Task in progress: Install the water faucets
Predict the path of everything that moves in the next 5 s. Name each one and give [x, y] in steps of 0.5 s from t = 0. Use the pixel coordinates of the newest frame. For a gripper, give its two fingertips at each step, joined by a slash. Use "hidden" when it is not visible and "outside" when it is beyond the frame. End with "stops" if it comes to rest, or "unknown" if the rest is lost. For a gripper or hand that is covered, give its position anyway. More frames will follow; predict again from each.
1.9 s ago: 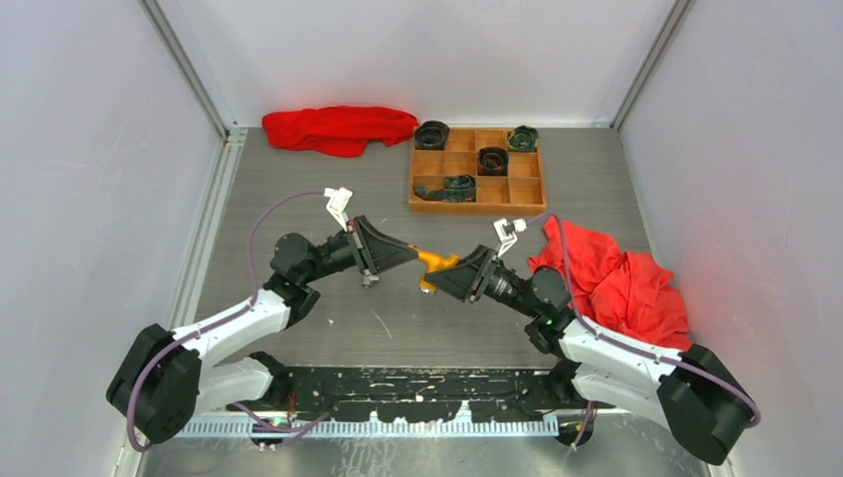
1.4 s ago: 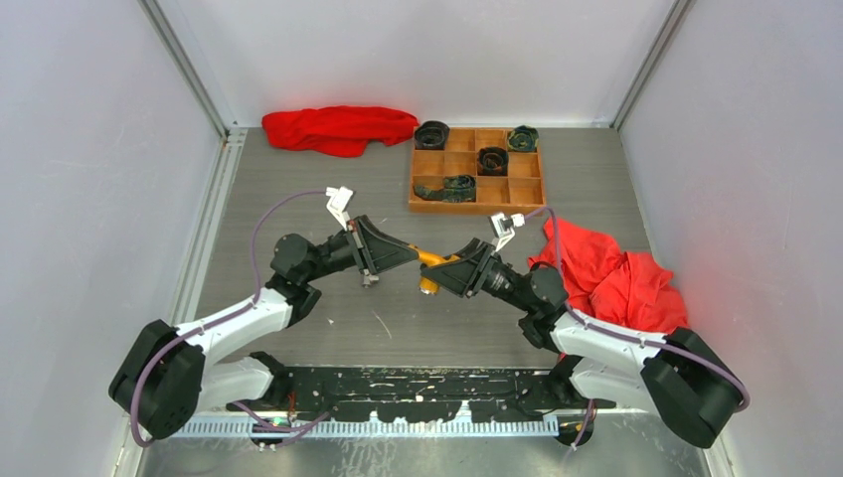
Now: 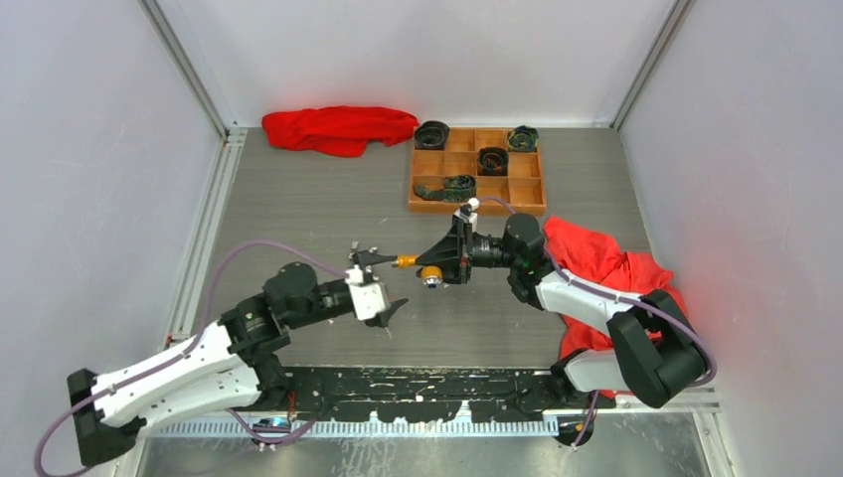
orange faucet with chrome-capped knob: [425, 269] [425, 269] [425, 269] [419, 271] [407, 276] stops
robot's left gripper: [398, 258]/[408, 296] [404, 245]/[411, 272] [408, 257]/[409, 262] [396, 262]/[399, 271] [384, 284]/[386, 293] [397, 289]/[397, 295] stops
robot's right gripper: [416, 263]/[416, 272] [416, 263]/[417, 273] [416, 262]/[416, 272] [423, 243]/[425, 266] [462, 239]/[474, 235] [443, 289]/[440, 257] [410, 292]/[407, 272] [402, 287]/[401, 278] [404, 298]/[402, 277] [402, 297]/[400, 283] [399, 297]/[397, 285]

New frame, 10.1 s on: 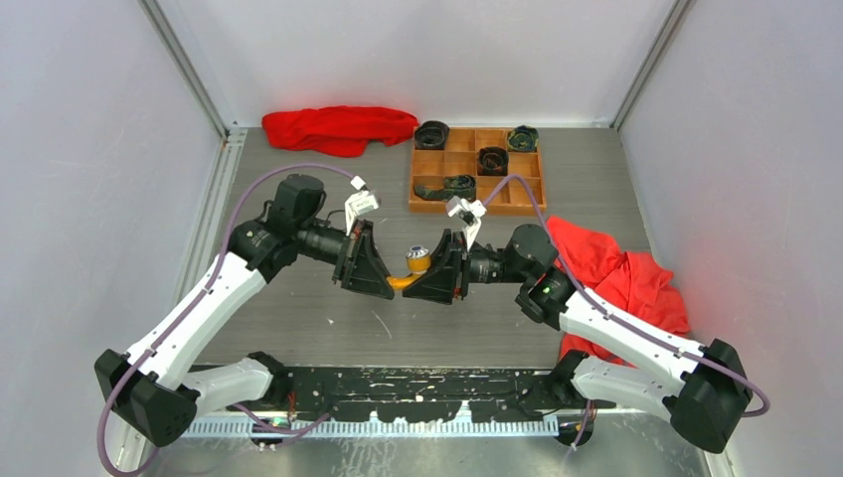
orange faucet with chrome-capped knob: [415, 271] [433, 260] [450, 252] [457, 251] [463, 250] [462, 254] [454, 265] [436, 275] [416, 277] [396, 278] [381, 278]
silver metal tee pipe fitting: hidden [369, 265] [369, 266] [369, 267] [369, 269] [370, 268] [374, 245] [371, 210] [360, 218] [352, 225] [347, 229]
robot's left gripper: [396, 288]/[395, 293] [384, 264]/[392, 282] [347, 266]/[382, 267] [346, 285]/[382, 286] [359, 279]/[387, 279] [366, 278]/[378, 279] [377, 254]/[390, 252] [375, 226]/[385, 219] [369, 223]/[376, 214] [365, 230]/[370, 220] [356, 238]/[358, 228]
robot's right gripper: [402, 291]/[402, 283] [420, 275]/[423, 268] [447, 264]/[454, 258] [449, 262]/[456, 257] [449, 262]/[456, 257] [448, 262]/[455, 257] [440, 277]/[445, 268] [428, 280]/[433, 267] [409, 281]/[412, 269] [395, 277]/[397, 269] [385, 265]/[388, 258]

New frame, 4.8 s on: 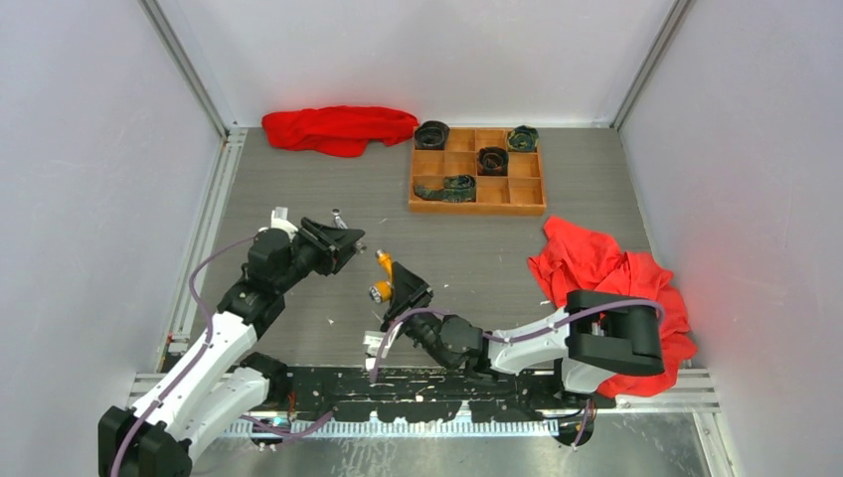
silver metal tee pipe fitting: [348, 231] [346, 227] [353, 225] [356, 225] [357, 229] [357, 229] [359, 228] [360, 226] [361, 224] stops
robot's left gripper: [358, 242]/[360, 232] [357, 238]/[358, 227] [361, 236]/[364, 225] [363, 238]/[366, 228] [365, 244]/[370, 234] [365, 245]/[371, 236] [366, 244]/[372, 235] [369, 242]/[375, 234] stops

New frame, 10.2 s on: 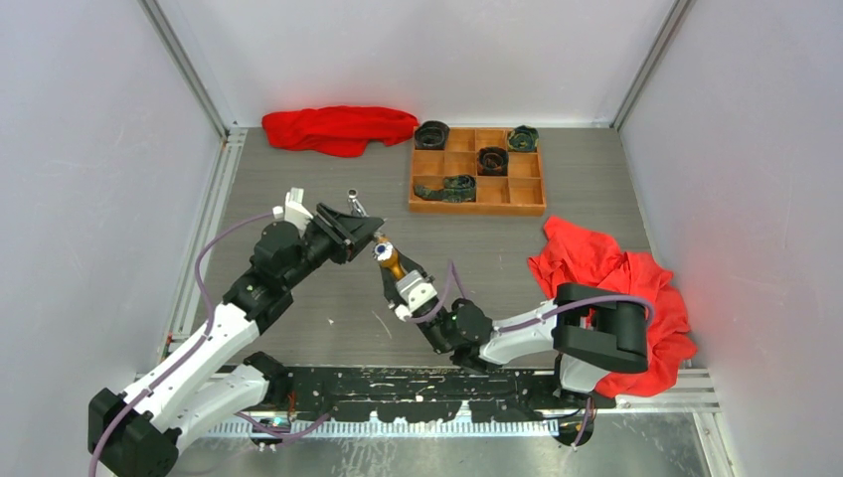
orange faucet with chrome-capped knob: [389, 257] [394, 244] [416, 224] [433, 233] [415, 256] [389, 280] [363, 300] [355, 305] [346, 306] [340, 306] [337, 310]
silver metal tee pipe fitting: [364, 215] [361, 213] [363, 215] [361, 223] [352, 237] [343, 251] [337, 263] [327, 259] stops
robot's left gripper: [378, 230]/[381, 222] [376, 226]/[378, 218] [379, 220]/[380, 213] [383, 229]/[385, 221] [363, 241]/[371, 230] [346, 269]/[357, 257] [337, 275]/[350, 265] [325, 266]/[338, 256] [325, 271]/[339, 261] stops
robot's right gripper: [379, 250]/[390, 242] [382, 241]/[393, 235] [399, 222]/[409, 220] [417, 228]/[426, 226] [403, 273]/[410, 261] [387, 294]/[387, 288] [363, 289]/[362, 284] [355, 296]/[352, 292] [345, 294]/[342, 291] [341, 296]/[338, 292] [338, 297]/[335, 294]

